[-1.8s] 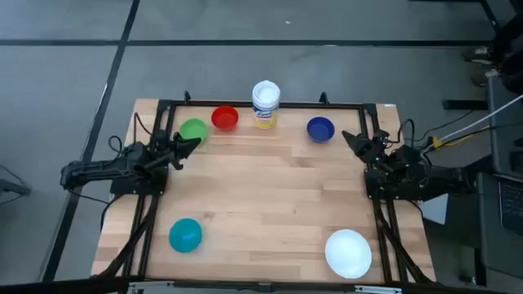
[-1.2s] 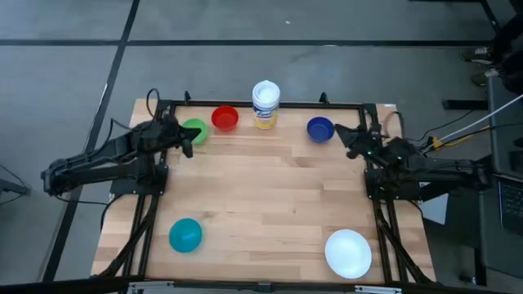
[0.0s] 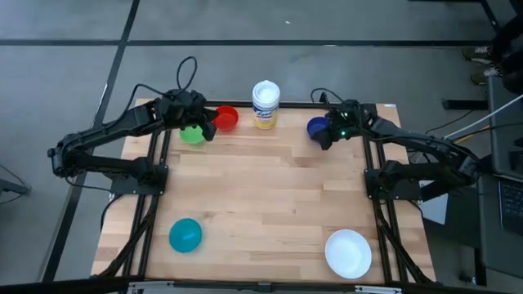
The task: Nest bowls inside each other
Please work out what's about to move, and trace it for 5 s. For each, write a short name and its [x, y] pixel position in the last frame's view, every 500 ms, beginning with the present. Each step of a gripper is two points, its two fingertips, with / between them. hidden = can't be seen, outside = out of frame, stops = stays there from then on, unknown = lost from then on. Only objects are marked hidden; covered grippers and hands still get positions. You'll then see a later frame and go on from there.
robot's right gripper: [310, 137]/[314, 134] [311, 135]/[315, 132] [309, 132]/[314, 128] [306, 136]/[311, 133] [304, 136]/[310, 133] [300, 140]/[306, 137] [301, 130]/[306, 127] [306, 132]/[312, 129] [307, 134]/[312, 131] [309, 144]/[311, 143] [301, 132]/[301, 132]

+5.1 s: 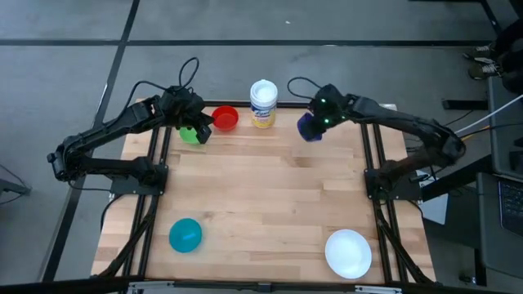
dark blue bowl: [311, 127] [309, 186] [341, 254] [354, 264] [352, 258] [350, 256] [348, 255] stops
robot's right gripper: [300, 134]/[300, 134] [303, 197]/[303, 197] [331, 259]/[331, 259] [339, 265]/[339, 265] [339, 259]/[339, 259] [336, 256]/[336, 256] [329, 257]/[341, 254] [331, 252]/[334, 251] [318, 248]/[324, 247] [323, 247]/[323, 247] [346, 251]/[346, 251]

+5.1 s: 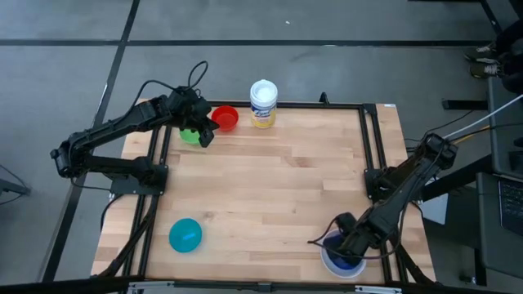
dark blue bowl: [345, 253] [345, 253] [321, 241] [305, 220] [297, 216] stops
white bowl: [343, 254] [343, 254] [326, 243] [308, 224] [299, 216] stops
teal bowl: [186, 235] [186, 235] [186, 235] [186, 235] [186, 235] [186, 235] [186, 235] [186, 235] [186, 235] [189, 232] [227, 171]
robot's left gripper: [219, 126]/[219, 127] [219, 126]/[219, 127] [219, 127]/[220, 128] [219, 127]/[220, 128] [223, 125]/[223, 126] [213, 151]/[214, 151] [194, 190]/[194, 195] [190, 215]/[190, 220] [184, 217]/[184, 222] [190, 218]/[190, 218] [221, 158]/[221, 158]
robot's right gripper: [345, 251]/[345, 251] [332, 254]/[332, 254] [311, 231]/[311, 231] [299, 210]/[299, 210] [286, 192]/[289, 190] [295, 148]/[298, 145] [294, 134]/[295, 129] [294, 133]/[295, 129] [293, 132]/[293, 129] [292, 124]/[293, 123] [288, 128]/[289, 125]

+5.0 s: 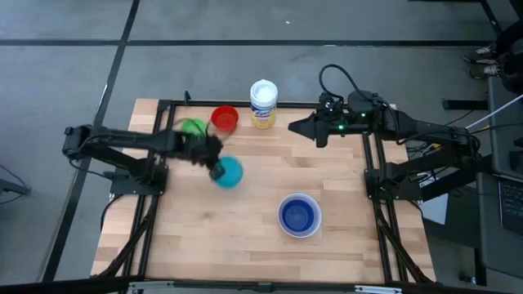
teal bowl: [227, 171] [244, 147] [261, 122] [273, 105] [273, 105] [275, 106] [274, 125] [284, 168] [297, 200] [300, 209] [303, 212]
robot's left gripper: [221, 158]/[221, 158] [244, 101]/[244, 101] [263, 93]/[263, 93] [260, 89]/[260, 89] [264, 92]/[264, 92] [265, 91]/[266, 92] [264, 84]/[267, 93] [261, 70]/[265, 79] [240, 80]/[245, 89] [213, 86]/[218, 93] [200, 97]/[206, 103]
robot's right gripper: [288, 128]/[289, 125] [277, 121]/[281, 118] [282, 114]/[287, 111] [291, 105]/[296, 102] [281, 113]/[288, 110] [286, 107]/[287, 106] [284, 130]/[284, 130] [293, 165]/[293, 165] [308, 196]/[308, 196] [308, 200]/[308, 200] [314, 204]/[314, 204]

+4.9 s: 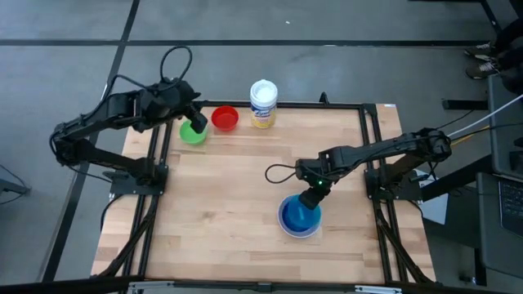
robot's left gripper: [201, 95]/[207, 101] [200, 98]/[206, 104] [200, 98]/[206, 104] [200, 98]/[206, 104] [201, 98]/[207, 105] [195, 115]/[200, 122] [198, 136]/[202, 141] [195, 140]/[199, 145] [194, 139]/[197, 144] [199, 141]/[202, 146] [202, 142]/[202, 142]
robot's right gripper: [313, 203]/[313, 203] [311, 204]/[311, 204] [309, 206]/[310, 205] [306, 210]/[312, 205] [299, 189]/[305, 186] [284, 119]/[282, 117] [290, 118]/[286, 115] [297, 109]/[291, 106] [297, 97]/[292, 95] stops

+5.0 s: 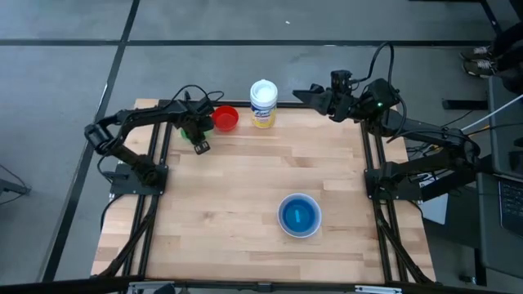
green bowl: [195, 129] [202, 129] [209, 130] [219, 131] [232, 135] [242, 138] [250, 138] [256, 138] [260, 137] [264, 136] [286, 85]
robot's left gripper: [202, 142]/[202, 142] [220, 133]/[220, 133] [198, 141]/[198, 141] [206, 146]/[206, 146] [214, 153]/[213, 153] [217, 153]/[217, 153] [230, 153]/[230, 153] [230, 151]/[230, 151] [236, 151]/[233, 152] [245, 151]/[231, 156] [257, 141]/[244, 145]
robot's right gripper: [297, 94]/[292, 92] [293, 104]/[289, 101] [293, 118]/[286, 114] [294, 126]/[282, 120] [280, 133]/[268, 128] [285, 135]/[270, 129] [284, 135]/[271, 130] [283, 137]/[274, 133] [289, 145]/[288, 145] [293, 142]/[293, 142] [298, 99]/[298, 99]

